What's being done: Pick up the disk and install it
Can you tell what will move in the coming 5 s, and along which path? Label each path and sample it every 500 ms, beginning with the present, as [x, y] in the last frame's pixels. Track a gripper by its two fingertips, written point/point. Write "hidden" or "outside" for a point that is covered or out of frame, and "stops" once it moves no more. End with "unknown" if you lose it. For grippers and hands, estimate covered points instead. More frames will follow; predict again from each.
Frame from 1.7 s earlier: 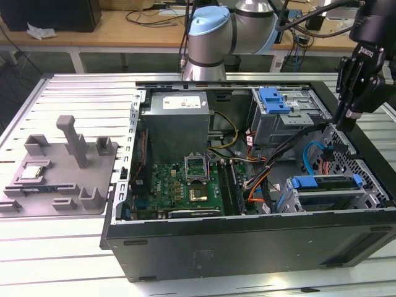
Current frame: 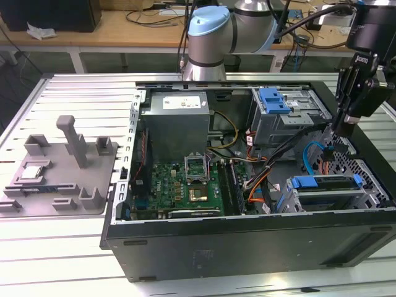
gripper: [339, 131]/[343, 136] [340, 133]/[344, 137] [336, 133]/[339, 137] [334, 133]/[337, 137] [336, 134]/[340, 137] [337, 135]/[341, 138] [339, 137]/[343, 140] [338, 139]/[342, 142] [338, 140]/[342, 143] [339, 143]/[344, 146] [341, 145]/[346, 148]

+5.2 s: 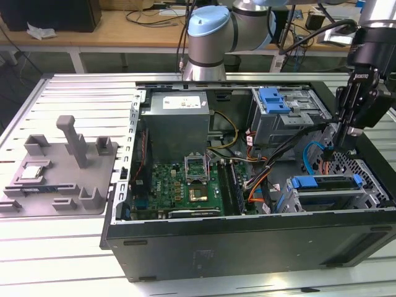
gripper: [341, 145]/[346, 148] [339, 146]/[344, 149] [338, 145]/[343, 149] [338, 145]/[342, 148] [339, 146]/[341, 147] [336, 145]/[337, 146] [337, 146]/[339, 148] [340, 144]/[341, 145] [339, 144]/[341, 145] [339, 146]/[340, 147] [339, 150]/[341, 152]

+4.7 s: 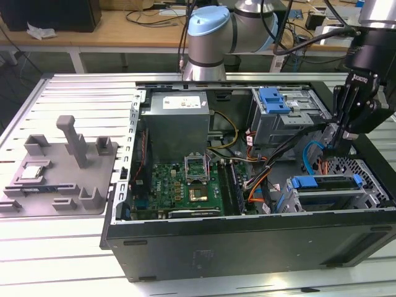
black SATA power connector: [340, 153] [339, 157] [339, 160] [339, 164] [339, 166] [340, 167] stops
gripper: [339, 148]/[340, 149] [339, 151]/[341, 153] [340, 156]/[341, 158] [340, 159]/[341, 161] [339, 161]/[341, 164] stops

